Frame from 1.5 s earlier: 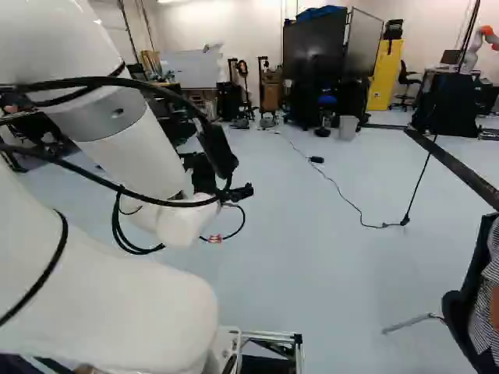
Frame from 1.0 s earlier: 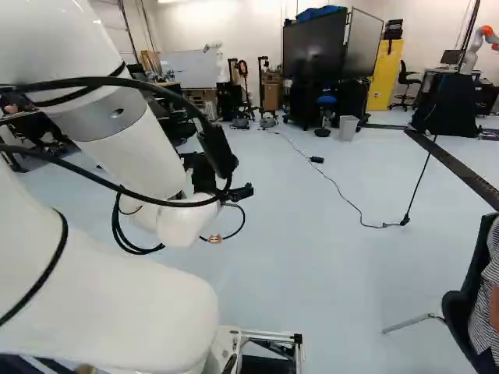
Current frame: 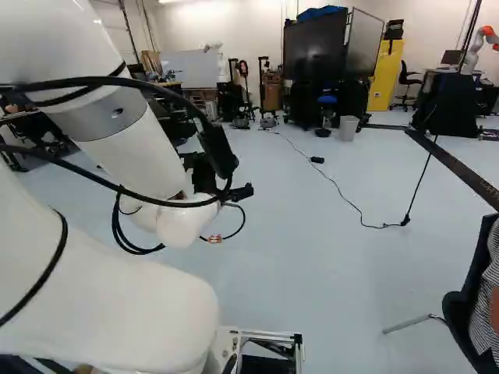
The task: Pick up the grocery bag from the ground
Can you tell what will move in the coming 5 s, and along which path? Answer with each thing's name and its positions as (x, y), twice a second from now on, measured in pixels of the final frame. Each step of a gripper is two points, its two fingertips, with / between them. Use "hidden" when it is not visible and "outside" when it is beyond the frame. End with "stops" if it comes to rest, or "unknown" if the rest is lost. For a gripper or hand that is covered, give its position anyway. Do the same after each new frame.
brown paper grocery bag: hidden hidden hidden (217, 222) (224, 227) (227, 236) (229, 247) (232, 259) (234, 267) (236, 276) (236, 276)

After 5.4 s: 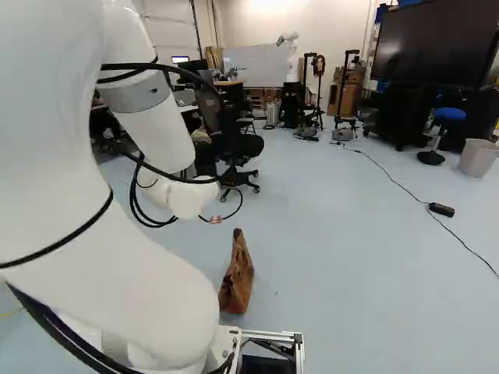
robot's right gripper: (214, 179)/(245, 178) (212, 182)/(243, 181) (216, 190)/(244, 189) (221, 199)/(247, 198) (224, 209)/(250, 208) (225, 220)/(251, 220) (226, 231)/(251, 231) (226, 238)/(252, 238) (227, 243)/(252, 243) (228, 248)/(253, 248) (229, 253)/(253, 253)

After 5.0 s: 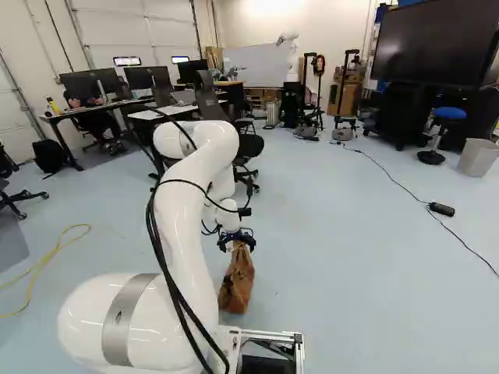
brown paper grocery bag: (236, 276) (236, 276) (236, 276) (236, 276) (237, 276) (238, 278) (238, 278) (238, 275) (238, 271) (237, 266) (236, 262)
robot's right gripper: (229, 253)/(253, 253) (230, 257)/(253, 257) (231, 261)/(254, 262) (231, 265)/(254, 266) (232, 269)/(255, 270) (238, 271)/(249, 271) (243, 271)/(244, 271) (243, 268)/(243, 268) (242, 263)/(243, 263) (242, 259)/(242, 259) (241, 255)/(242, 255)

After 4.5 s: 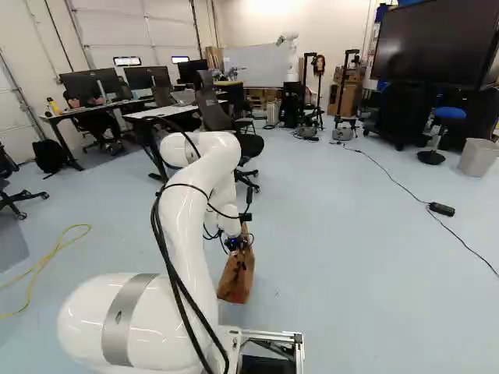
brown paper grocery bag: (237, 266) (236, 262) (236, 258) (235, 254) (234, 250) (233, 245) (232, 241) (231, 237) (231, 234) (231, 231) (231, 223)
robot's right gripper: (242, 259)/(242, 259) (241, 255)/(242, 255) (241, 250)/(241, 250) (240, 246)/(240, 246) (239, 242)/(240, 242) (238, 238)/(239, 238) (237, 234)/(238, 234) (236, 229)/(236, 229) (235, 226)/(236, 226) (235, 224)/(236, 224) (236, 218)/(236, 218)

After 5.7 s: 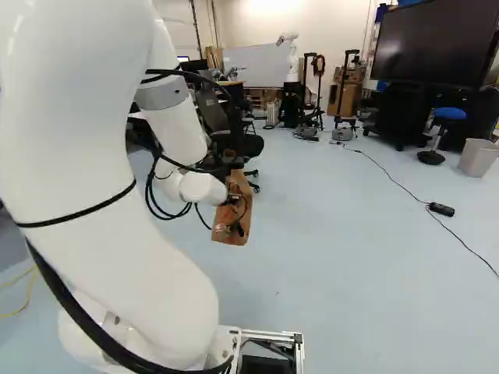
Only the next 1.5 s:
brown paper grocery bag: (233, 207) (233, 196) (233, 190) (234, 185)
robot's right gripper: (236, 204)/(237, 204) (236, 193)/(236, 193) (235, 188)/(236, 188) (235, 185)/(235, 185)

